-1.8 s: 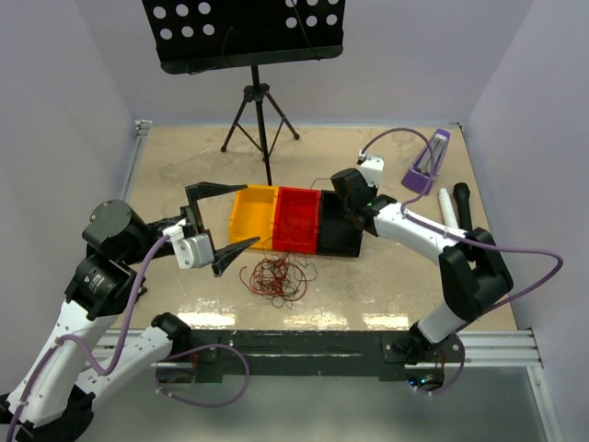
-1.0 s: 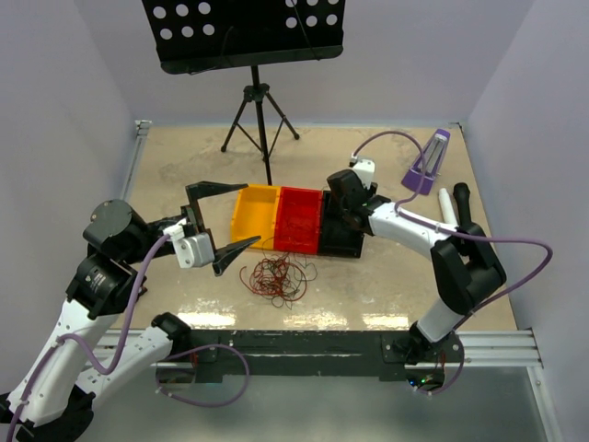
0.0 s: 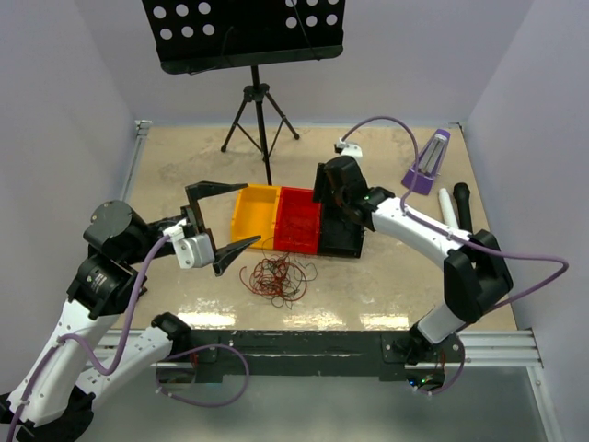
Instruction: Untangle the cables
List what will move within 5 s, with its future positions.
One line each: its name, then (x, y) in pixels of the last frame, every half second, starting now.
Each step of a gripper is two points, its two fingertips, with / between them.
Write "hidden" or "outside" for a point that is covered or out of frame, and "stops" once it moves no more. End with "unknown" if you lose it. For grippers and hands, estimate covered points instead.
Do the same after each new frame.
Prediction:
tangled red and black cable bundle: (277, 278) (277, 279) (277, 279) (277, 280) (276, 294) (277, 303) stops
red cable: (274, 278) (275, 279) (275, 279) (275, 280) (275, 295) (276, 304) stops
thin black cable: (289, 265) (288, 266) (288, 266) (287, 267) (282, 275) (281, 281) (287, 282) (291, 283) (287, 271) hidden hidden
robot's left gripper: (248, 185)/(261, 234) (248, 185)/(261, 234) (259, 225)/(263, 267) (258, 236)/(261, 275) (258, 229)/(263, 269) (250, 210)/(263, 249) (210, 180)/(243, 211) (203, 179)/(238, 208) (203, 181)/(237, 212) (215, 188)/(245, 223) (232, 199)/(253, 238)
robot's right gripper: (315, 191)/(334, 193) (318, 189)/(333, 191) (289, 227)/(303, 223) (272, 277)/(281, 272) (279, 315)/(286, 310) (255, 271)/(271, 262) (258, 279)/(273, 268) (257, 275)/(266, 269) (254, 253)/(254, 253) (261, 198)/(261, 198) (309, 177)/(309, 177)

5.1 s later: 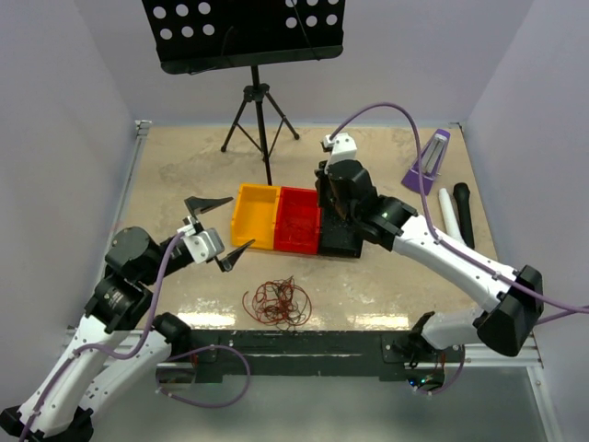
tangled red and black cable bundle: (279, 303) (279, 303) (279, 303) (279, 303) (279, 303) (279, 303) (279, 303) (279, 303) (279, 303) (276, 302) (270, 290)
red cable: (277, 303) (277, 303) (277, 303) (277, 303) (277, 303) (277, 303) (277, 303) (277, 303) (277, 303) (275, 301) (269, 287)
robot's left gripper: (234, 199)/(254, 238) (235, 200)/(255, 239) (235, 200)/(255, 239) (235, 200)/(255, 239) (235, 200)/(255, 239) (234, 200)/(254, 239) (236, 201)/(255, 241) (258, 254)/(258, 291) (261, 243)/(262, 281) (258, 234)/(261, 272) (262, 231)/(266, 271)
robot's right gripper: (317, 183)/(317, 183) (321, 187)/(321, 187) (329, 198)/(329, 198) (322, 204)/(337, 202) (330, 191)/(336, 191) (334, 205)/(334, 205) (332, 206)/(336, 207) (292, 240)/(306, 235) (292, 283)/(304, 277) (295, 293)/(301, 291) (290, 269)/(290, 269)

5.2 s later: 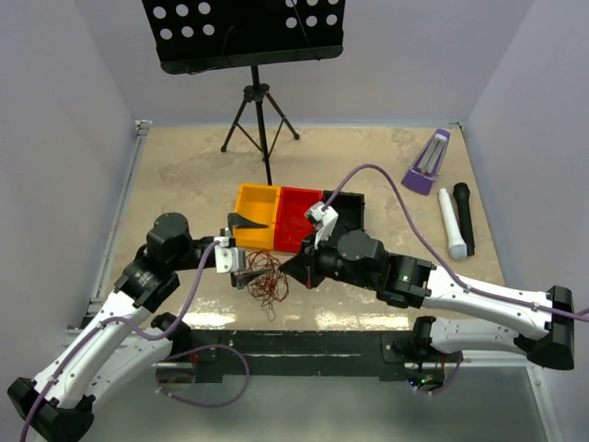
tangled red and black cable bundle: (266, 280) (263, 281) (270, 288) (270, 280) (268, 269) (245, 250) (245, 276) (269, 282) (260, 280) (267, 283) (265, 289)
red cable: (265, 275) (261, 276) (269, 284) (266, 274) (261, 259) (252, 215) (254, 233) (265, 239) stops
robot's left gripper: (268, 228)/(271, 269) (275, 237)/(274, 274) (273, 252)/(273, 263) (272, 248)/(272, 248) (270, 227)/(270, 228) (236, 173)/(237, 173) (243, 187)/(243, 188) (262, 210)/(262, 211) (260, 206)/(260, 207) (260, 208)/(261, 209) (258, 212)/(258, 213)
robot's right gripper: (281, 266)/(281, 266) (270, 261)/(270, 261) (275, 257)/(275, 257) (276, 271)/(283, 262) (276, 270)/(281, 265) (288, 291)/(293, 287) (284, 265)/(299, 252) (268, 248)/(286, 231) (264, 240)/(282, 222) (258, 241)/(269, 231) (261, 240)/(273, 229)

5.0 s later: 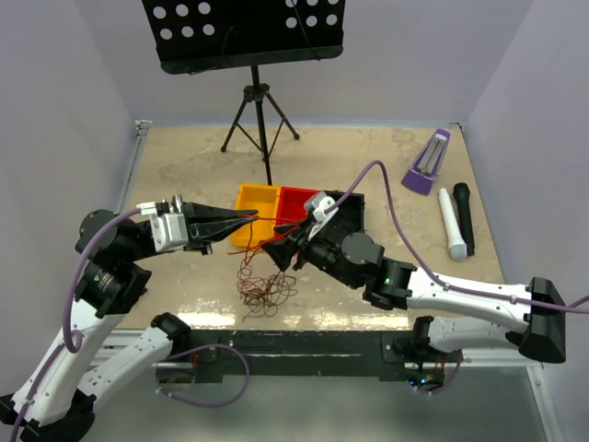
tangled red and black cable bundle: (265, 289) (261, 294) (260, 296) (283, 289) (281, 288) (281, 290) (282, 285) stops
red cable: (264, 235) (267, 235) (271, 234) (271, 225) (275, 213) (293, 225) (284, 184) (287, 183) (292, 187) (296, 190) (298, 193)
robot's left gripper: (258, 212)/(258, 213) (258, 214)/(259, 215) (257, 217)/(257, 218) (257, 216)/(257, 219) (263, 214)/(271, 259) (276, 231)/(278, 271) (247, 212)/(261, 254) (226, 201)/(250, 238) (227, 202)/(251, 240) (230, 204)/(253, 242) (232, 203)/(255, 242)
robot's right gripper: (260, 242)/(273, 229) (260, 237)/(267, 230) (275, 226)/(275, 225) (279, 218)/(279, 218) (292, 174)/(292, 174) (294, 153)/(294, 153) (299, 135)/(299, 135) (296, 141)/(296, 141) (309, 159)/(309, 159) (334, 156)/(334, 156) (325, 157)/(325, 157)

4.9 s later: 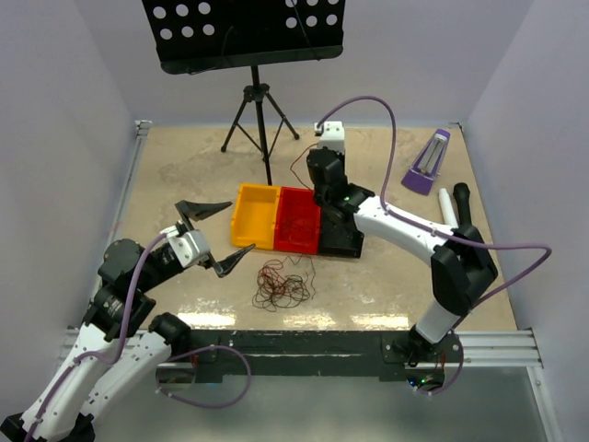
red cable: (300, 192) (296, 208) (297, 219) stops
robot's right gripper: (330, 156)/(330, 156) (297, 178)/(297, 178) (299, 199)/(299, 199) (292, 205)/(304, 205) (277, 179)/(298, 178) (289, 179)/(299, 178) (285, 183)/(296, 181) (291, 178)/(304, 176) (293, 189)/(313, 184) (294, 197)/(311, 193) (300, 195)/(304, 195)

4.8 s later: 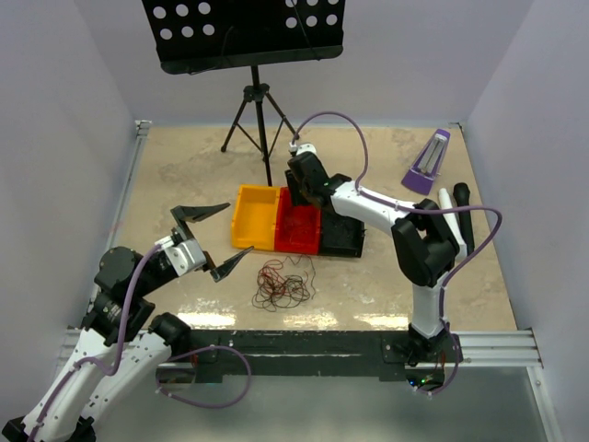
tangled red and black cable bundle: (283, 285) (283, 285) (283, 285) (283, 285) (283, 285) (283, 285) (282, 285) (280, 285) (273, 294) stops
robot's left gripper: (230, 204)/(253, 244) (230, 204)/(253, 244) (232, 206)/(254, 245) (233, 206)/(255, 246) (233, 208)/(254, 248) (244, 224)/(259, 263) (257, 239)/(263, 277) (261, 248)/(263, 283) (260, 248)/(262, 283) (260, 256)/(260, 285) (259, 255)/(259, 286)
robot's right gripper: (296, 197)/(310, 194) (302, 196)/(302, 196) (304, 192)/(304, 192) (309, 215)/(309, 215) (302, 215)/(302, 215) (296, 203)/(312, 200) (301, 227)/(312, 224) (278, 284)/(289, 277) (272, 308)/(280, 301) (271, 300)/(281, 292) (279, 299)/(279, 299)

